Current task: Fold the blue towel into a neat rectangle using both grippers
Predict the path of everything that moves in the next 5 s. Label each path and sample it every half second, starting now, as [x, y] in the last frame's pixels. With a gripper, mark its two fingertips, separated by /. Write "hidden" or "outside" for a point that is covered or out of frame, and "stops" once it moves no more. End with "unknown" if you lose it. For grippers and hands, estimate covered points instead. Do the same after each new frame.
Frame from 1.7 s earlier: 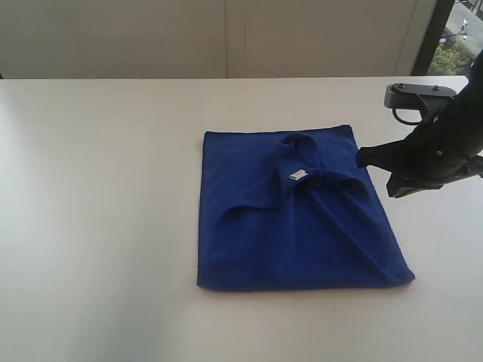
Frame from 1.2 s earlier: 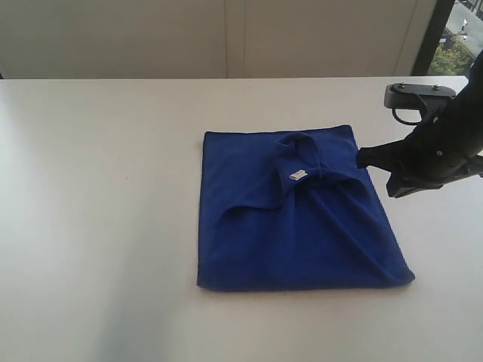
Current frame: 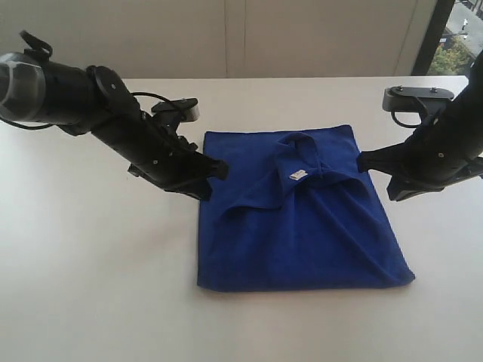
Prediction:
blue towel: [294, 215] [291, 215] [288, 216] [267, 218] [249, 220] [239, 222] stops
robot's left gripper: [208, 194]/[210, 194] [209, 205]/[211, 205] [195, 210]/[198, 210] [176, 213]/[178, 213] [158, 215]/[161, 216] [149, 199]/[151, 200] [227, 162]/[229, 163] [254, 162]/[272, 192] [258, 160]/[272, 193] [260, 159]/[268, 185] [254, 157]/[262, 181]

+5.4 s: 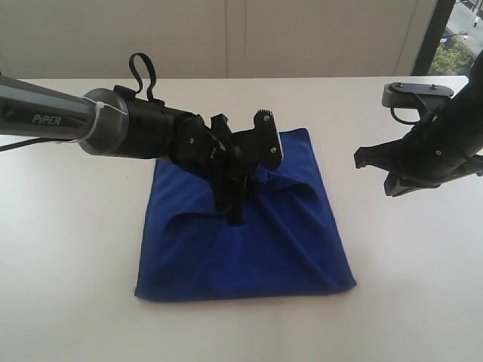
blue towel: [239, 222] [239, 222] [239, 222] [239, 222] [239, 222] [240, 221] [242, 211] [243, 205] [244, 215] [245, 224] [247, 239]
robot's left gripper: [254, 178]/[255, 181] [239, 139]/[240, 142] [205, 143]/[207, 145] [198, 146]/[200, 148] [197, 147]/[200, 148] [195, 146]/[197, 148] [179, 130]/[183, 130] [155, 117]/[158, 118] [132, 147]/[136, 147] [119, 179]/[122, 179] [111, 222]/[114, 222]
robot's right gripper: [388, 192]/[388, 192] [364, 186]/[364, 186] [287, 165]/[288, 165] [258, 174]/[272, 184] [250, 179]/[261, 186] [267, 159]/[268, 160] [310, 121]/[311, 121] [349, 126]/[350, 125] [377, 141]/[378, 141] [397, 182]/[399, 182] [416, 213]/[417, 212]

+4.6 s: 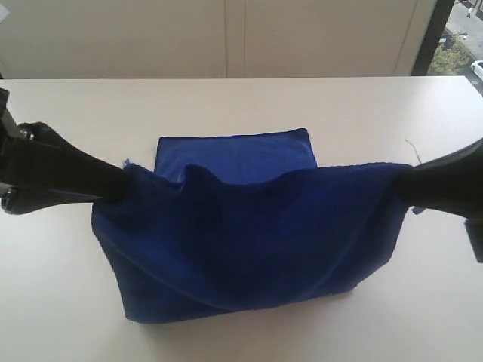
blue towel: [245, 226] [248, 243] [248, 250] [244, 244] [241, 238] [243, 230] [246, 220] [243, 206] [241, 192] [240, 195] [241, 201]
robot's left gripper: [116, 182]/[119, 181] [111, 225]/[114, 225] [113, 218]/[117, 218] [113, 172]/[116, 172] [125, 164]/[129, 164] [136, 149]/[140, 149] [141, 112]/[144, 111] [150, 93]/[153, 92] [150, 85]/[153, 84] [155, 98]/[158, 98] [159, 113]/[162, 112]
robot's right gripper: [404, 188]/[405, 187] [417, 218]/[418, 217] [416, 205]/[417, 204] [383, 156]/[384, 156] [360, 151]/[361, 150] [348, 142]/[349, 141] [341, 117]/[342, 117] [329, 94]/[330, 94] [320, 88]/[321, 88] [319, 102]/[320, 102] [312, 117]/[313, 117]

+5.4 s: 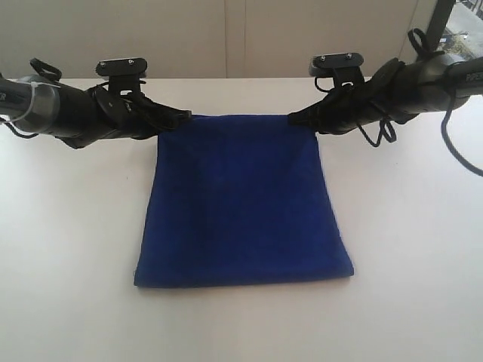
robot's left gripper: [163, 119]/[166, 119] [163, 119]/[165, 119] [151, 120]/[176, 116] [170, 128]/[179, 127] [170, 185]/[172, 185] [166, 248]/[168, 248] [160, 251]/[162, 251] [152, 258]/[154, 259] [150, 262]/[152, 263] [149, 262]/[151, 263] [142, 256]/[145, 257]
robot's right gripper: [314, 126]/[314, 126] [309, 125]/[312, 124] [302, 123]/[322, 120] [300, 107]/[302, 107] [317, 148]/[317, 148] [322, 226]/[323, 226] [328, 241]/[328, 241] [328, 245]/[328, 245] [329, 253]/[329, 253] [329, 264]/[329, 263] [323, 267]/[323, 267]

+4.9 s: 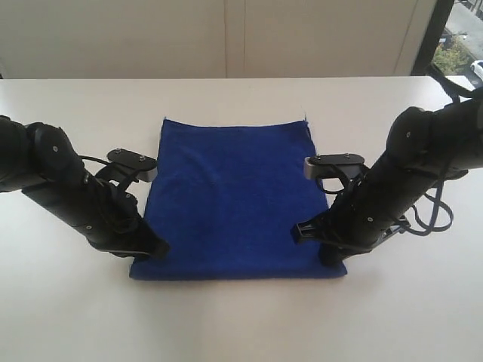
blue towel: [237, 206] [236, 206] [236, 206] [235, 205] [235, 205] [235, 207] [235, 207] [235, 207] [231, 209] [226, 213] [225, 214]
robot's left gripper: [143, 257]/[145, 258] [142, 256]/[144, 257] [141, 258]/[144, 259] [140, 260]/[142, 260] [140, 260]/[142, 260] [141, 261]/[143, 262] [140, 261]/[143, 262] [135, 261]/[149, 262] [123, 263]/[150, 266] [119, 231]/[133, 238] [119, 279]/[120, 282]
robot's right gripper: [323, 267]/[323, 267] [322, 265]/[322, 265] [322, 264]/[322, 264] [320, 255]/[320, 255] [322, 257]/[322, 257] [325, 267]/[325, 267] [323, 264]/[326, 264] [317, 257]/[333, 257] [315, 245]/[337, 246] [331, 227]/[337, 225] [319, 262]/[322, 250]

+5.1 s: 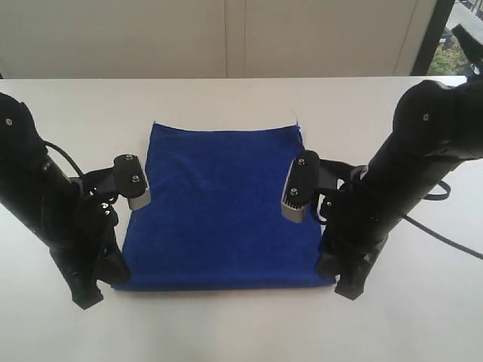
blue towel: [225, 214] [225, 214] [225, 214] [225, 214] [221, 217] [219, 216] [218, 214] [217, 211] [219, 202] [218, 193] [218, 185]
robot's left gripper: [121, 277]/[122, 280] [122, 276]/[126, 304] [123, 277]/[126, 305] [124, 279]/[126, 304] [126, 286]/[126, 289] [110, 311]/[110, 314] [111, 292]/[112, 295] [126, 194]/[128, 197] [137, 156]/[139, 158] [136, 145]/[138, 148] [139, 142]/[141, 144]
robot's right gripper: [320, 276]/[324, 254] [331, 289]/[332, 260] [328, 291]/[325, 260] [324, 301]/[321, 271] [323, 288]/[323, 287] [335, 295]/[335, 294] [328, 264]/[328, 263] [307, 184]/[307, 183] [291, 149]/[291, 148] [291, 136]/[292, 135] [292, 128]/[292, 128]

